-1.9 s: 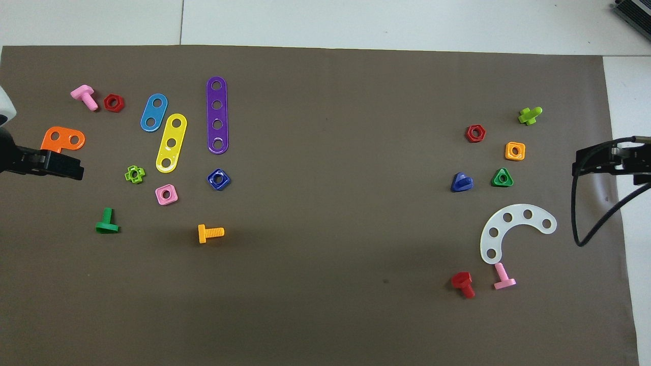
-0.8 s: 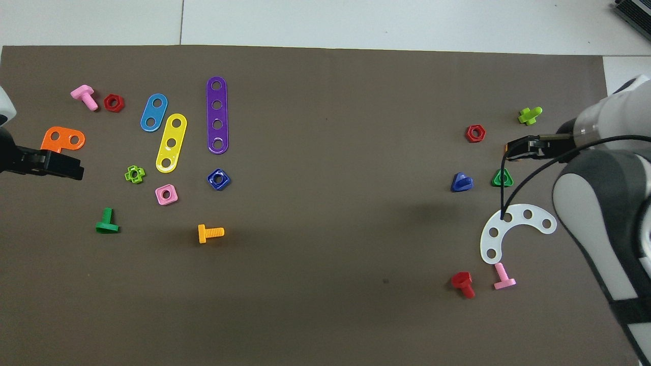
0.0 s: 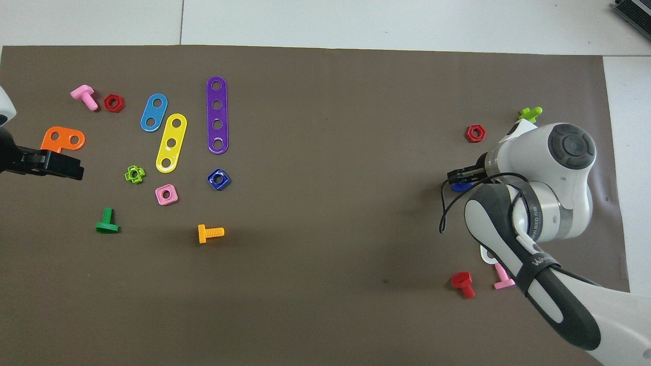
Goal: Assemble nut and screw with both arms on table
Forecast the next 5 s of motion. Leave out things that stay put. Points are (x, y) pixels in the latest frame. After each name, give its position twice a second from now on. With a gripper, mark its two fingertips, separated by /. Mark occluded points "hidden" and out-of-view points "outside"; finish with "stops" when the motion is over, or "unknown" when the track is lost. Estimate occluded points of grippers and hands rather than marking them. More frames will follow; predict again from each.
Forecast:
blue triangular-head screw: (462, 183) (462, 183) (462, 182) (454, 169) (404, 160) hidden hidden hidden (314, 184) stops
robot's left gripper: (77, 173)/(23, 168) (77, 173)/(23, 168) (77, 173)/(23, 168) (77, 173)/(23, 168) (77, 173)/(23, 168) (77, 173)/(23, 168) (77, 173)/(23, 168) (79, 173)/(26, 168) (88, 172)/(35, 167) (145, 171)/(96, 168) (200, 172)/(161, 167)
robot's right gripper: (482, 174)/(454, 178) (473, 182)/(456, 185) (468, 181)/(461, 183) (468, 167)/(460, 167) (408, 160)/(399, 159) (337, 174)/(330, 172) (320, 184)/(313, 182) (346, 175)/(312, 164) (440, 137)/(398, 125) (572, 145)/(521, 135) (640, 175)/(582, 168)

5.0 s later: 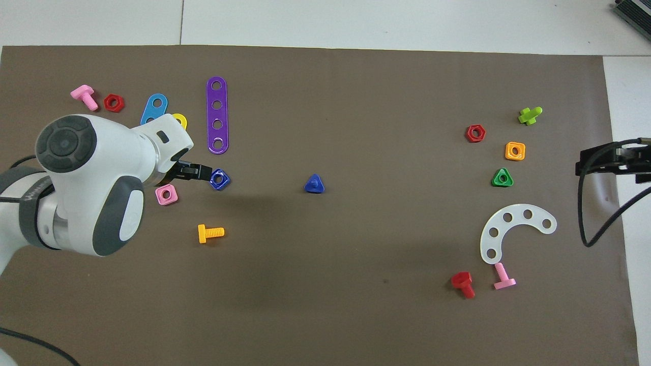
blue square nut: (219, 180) (219, 180) (219, 180) (219, 180) (219, 180) (221, 175) (249, 176) (287, 178) (309, 175) hidden hidden
robot's left gripper: (202, 172)/(163, 168) (230, 177)/(198, 168) (227, 181)/(199, 166) (227, 184)/(202, 168) (224, 183)/(206, 170) (225, 179)/(210, 170) (248, 173)/(231, 169) (293, 176)/(275, 177) (319, 172)/(300, 175) (321, 175)/(302, 177) (324, 181)/(306, 182)
robot's right gripper: (638, 176)/(581, 169) (623, 179)/(567, 173) stops

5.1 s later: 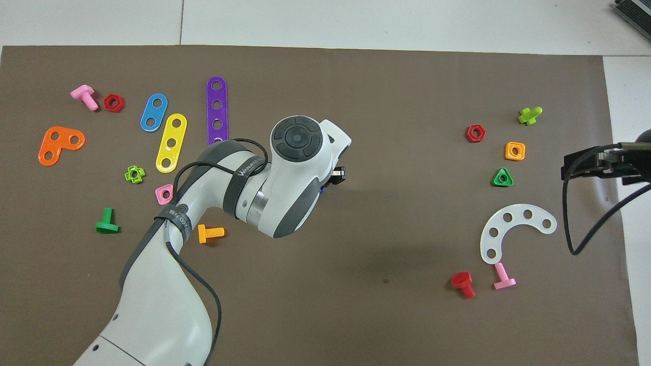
robot's left gripper: (324, 182)/(306, 183) (322, 182)/(304, 183) (321, 182)/(303, 183) (323, 185)/(305, 186) (329, 182)/(298, 183) (317, 172)/(282, 175) (206, 137)/(164, 140) (114, 140)/(65, 147) (83, 140)/(28, 149) (72, 143)/(17, 146) (100, 161)/(48, 162)

